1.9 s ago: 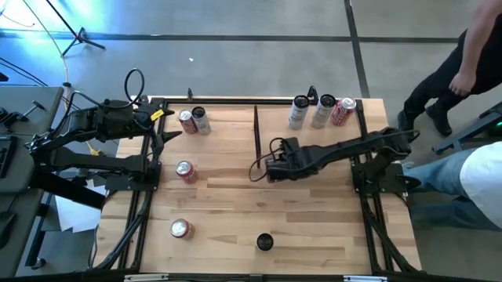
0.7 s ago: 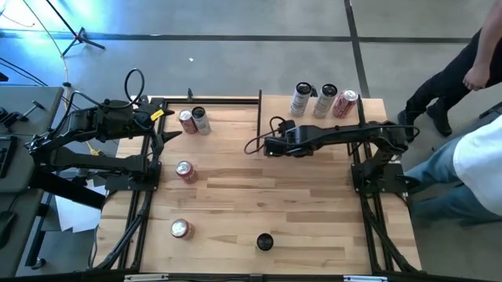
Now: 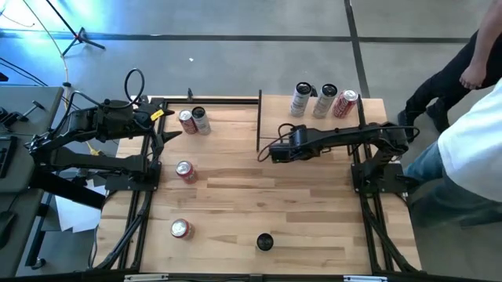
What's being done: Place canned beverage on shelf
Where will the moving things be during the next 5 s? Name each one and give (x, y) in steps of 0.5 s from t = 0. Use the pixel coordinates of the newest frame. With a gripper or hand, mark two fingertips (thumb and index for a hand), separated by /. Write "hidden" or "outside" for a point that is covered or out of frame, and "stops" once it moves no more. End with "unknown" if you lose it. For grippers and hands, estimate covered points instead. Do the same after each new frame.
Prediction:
silver can with black top: (300, 99) (300, 99) (301, 96) (301, 93) (301, 91) stops
silver can with black top: (325, 101) (325, 101) (325, 98) (325, 95) (325, 93) stops
red soda can: (345, 103) (345, 103) (345, 100) (345, 97) (345, 95) stops
hand on the left: (460, 81)/(465, 86) (458, 79)/(463, 85) outside outside outside outside outside outside outside (497, 54)/(496, 63) (500, 51)/(498, 60)
robot's right gripper: (304, 148)/(304, 148) (312, 144)/(312, 144) (313, 140)/(313, 140) (313, 136)/(313, 136) (314, 133)/(314, 133) (315, 131)/(315, 131) (309, 137)/(309, 137) (301, 175)/(301, 175) (293, 213)/(293, 213) (277, 242)/(277, 242) (247, 226)/(247, 226)

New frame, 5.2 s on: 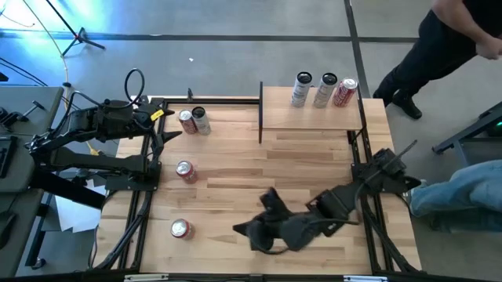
hand on the left: (500, 49)/(497, 58) (500, 49)/(500, 57) (500, 48)/(498, 56) (500, 45)/(495, 54) (498, 42)/(493, 52) (495, 39)/(489, 50) (470, 33)/(472, 41) (459, 36)/(465, 41) (475, 41)/(479, 47) (499, 43)/(497, 52) (500, 53)/(500, 62)
hand on the right: outside outside outside outside outside (498, 61)/(500, 66) (491, 81)/(493, 87) (470, 78)/(468, 85) outside outside outside
robot's left gripper: (175, 113)/(182, 131) (175, 113)/(182, 131) (175, 113)/(182, 131) (175, 113)/(182, 131) (175, 113)/(182, 131) (178, 110)/(184, 129) (195, 106)/(204, 119) (222, 117)/(229, 129) (225, 126)/(233, 135) (218, 128)/(227, 139) (179, 127)/(193, 133)
robot's right gripper: (234, 227)/(234, 227) (224, 227)/(224, 227) (222, 216)/(222, 216) (227, 198)/(227, 198) (271, 169)/(271, 169) (306, 163)/(306, 163) (295, 168)/(295, 168) (293, 178)/(293, 178) (293, 175)/(293, 175) (298, 176)/(298, 176) (298, 185)/(298, 185)

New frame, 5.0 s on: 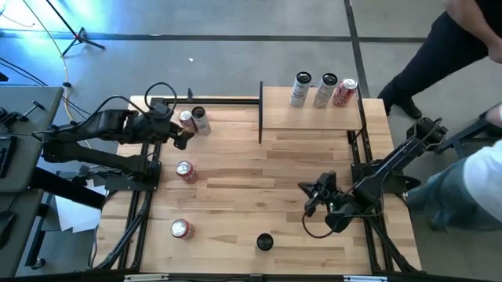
hand on the left: (500, 53)/(500, 62) (500, 67)/(500, 76) outside outside outside outside outside outside outside outside outside
robot's right gripper: (298, 185)/(298, 185) (300, 203)/(300, 203) (302, 207)/(302, 207) stops

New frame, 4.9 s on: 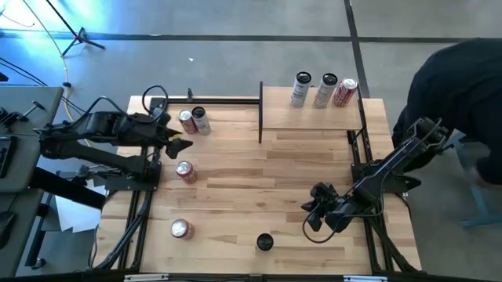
robot's left gripper: (183, 134)/(192, 142) (178, 132)/(185, 137) (173, 128)/(180, 132) (171, 124)/(178, 130) (180, 118)/(186, 123) (182, 107)/(190, 112) (181, 107)/(188, 113) (180, 107)/(187, 116) (181, 109)/(187, 120) stops

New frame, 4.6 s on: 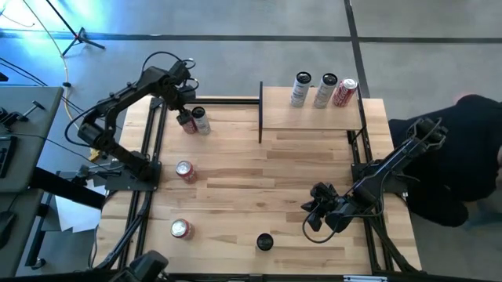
red soda can: (188, 122) (188, 122) (188, 122) (188, 123) (184, 131) (192, 144) (206, 152) (236, 152) (254, 153) (265, 160) (267, 164)
robot's left gripper: (182, 111)/(189, 122) (181, 109)/(188, 121) (182, 111)/(189, 122) (183, 115)/(189, 121) (178, 122)/(184, 128) (185, 136)/(190, 143) (202, 141)/(205, 151) (237, 140)/(239, 150) (253, 143)/(254, 153) (265, 148)/(263, 158) (266, 154)/(263, 164)
robot's right gripper: (302, 207)/(302, 207) (302, 207)/(302, 207) (302, 207)/(302, 207) (302, 207)/(302, 207) (302, 207)/(302, 207) (302, 207)/(302, 207) (302, 207)/(302, 207) (302, 207)/(302, 207) (307, 217)/(307, 217) stops

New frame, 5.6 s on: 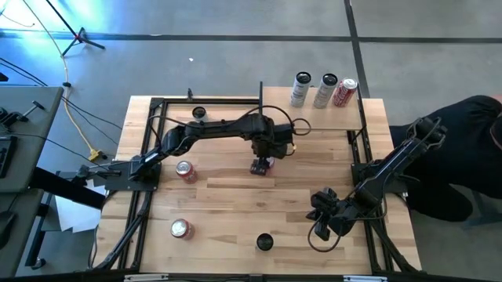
robot's left gripper: (267, 154)/(264, 166) (270, 154)/(267, 166) (262, 146)/(261, 160) (233, 133)/(235, 148) (199, 138)/(203, 150) (198, 131)/(201, 144) (214, 144)/(215, 158) (231, 178)/(230, 197) (254, 214)/(251, 235) (268, 235)/(265, 256) (275, 240)/(270, 261)

